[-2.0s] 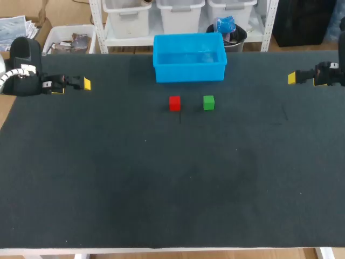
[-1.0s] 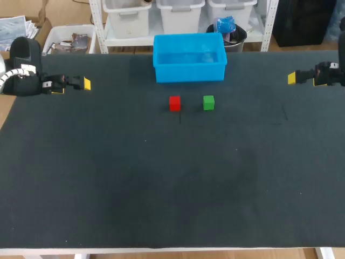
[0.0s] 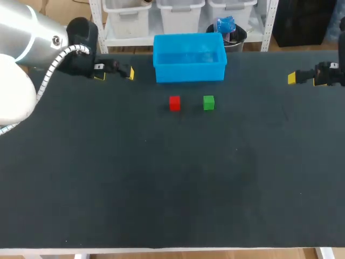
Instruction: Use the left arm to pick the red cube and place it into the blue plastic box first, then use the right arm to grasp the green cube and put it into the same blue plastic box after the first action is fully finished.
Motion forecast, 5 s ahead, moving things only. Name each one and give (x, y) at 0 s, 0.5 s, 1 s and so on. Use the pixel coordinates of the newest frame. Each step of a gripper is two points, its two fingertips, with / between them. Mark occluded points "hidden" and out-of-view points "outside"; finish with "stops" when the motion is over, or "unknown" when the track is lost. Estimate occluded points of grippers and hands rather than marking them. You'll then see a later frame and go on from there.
robot's left gripper: (103, 77)/(130, 77) (108, 84)/(136, 81) (147, 81)/(177, 79) (154, 74)/(184, 75) (152, 78)/(183, 78) (156, 78)/(187, 78) (159, 90)/(189, 89) (157, 100)/(186, 98) (158, 104)/(187, 102) (159, 107)/(187, 104) (168, 108)/(179, 107)

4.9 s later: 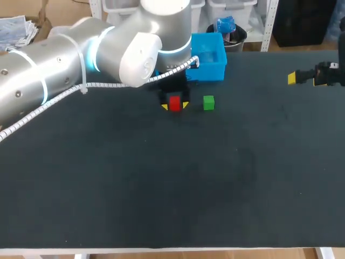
red cube: (175, 104) (175, 93) (169, 73) (162, 59) (159, 54) (162, 51) (164, 50) (167, 48) (170, 47) (173, 50) (175, 63)
robot's left gripper: (166, 108)/(181, 107) (169, 106)/(178, 105) (163, 77)/(173, 76) (156, 60)/(167, 61) (155, 55)/(164, 58) (156, 53)/(165, 55) (164, 46)/(172, 48) (167, 44)/(175, 46) (166, 47)/(174, 49) (171, 53)/(179, 55) (170, 52)/(184, 55)

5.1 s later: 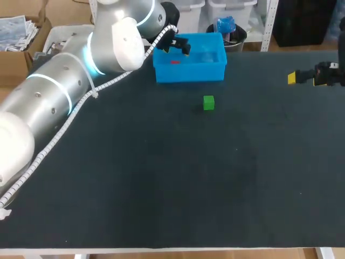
robot's left gripper: (168, 51)/(186, 54) (168, 37)/(192, 43) (155, 34)/(178, 42) (147, 45)/(171, 53) (129, 72)/(155, 81) (118, 90)/(144, 100) (114, 109)/(139, 120) (110, 110)/(134, 122) stops
robot's right gripper: (291, 81)/(316, 83) (291, 81)/(316, 83) (291, 81)/(316, 83) (291, 81)/(316, 83) (291, 81)/(316, 83) (291, 81)/(316, 83) (291, 81)/(316, 83) (291, 81)/(316, 82) (274, 76)/(301, 74) (240, 85)/(269, 78) (237, 84)/(268, 76)

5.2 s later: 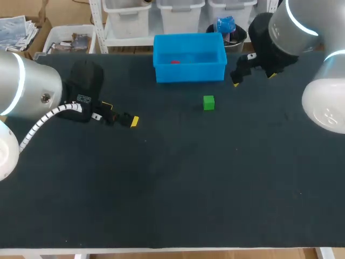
green cube: (209, 103) (209, 103) (209, 103) (209, 103) (209, 103) (209, 103) (210, 94) (211, 80) (212, 60) (210, 61) (208, 59)
robot's right gripper: (237, 84)/(268, 76) (216, 89)/(247, 85) (204, 93)/(234, 89) (203, 98)/(232, 96) (200, 101)/(229, 100) (197, 104)/(225, 102) (206, 106)/(215, 105) (206, 85)/(216, 84) (206, 64)/(216, 63) (204, 64)/(214, 64) (204, 64)/(213, 63)

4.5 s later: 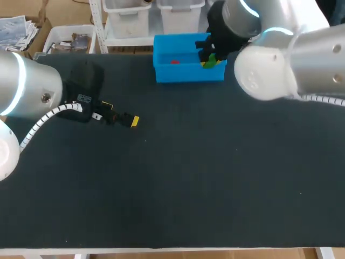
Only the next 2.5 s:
green cube: (210, 61) (208, 59) (206, 56) (205, 52) (204, 47) (205, 47)
robot's right gripper: (204, 64)/(214, 64) (204, 64)/(213, 63) (204, 63)/(213, 61) (198, 54)/(207, 53) (199, 48)/(208, 48) (201, 50)/(209, 50)

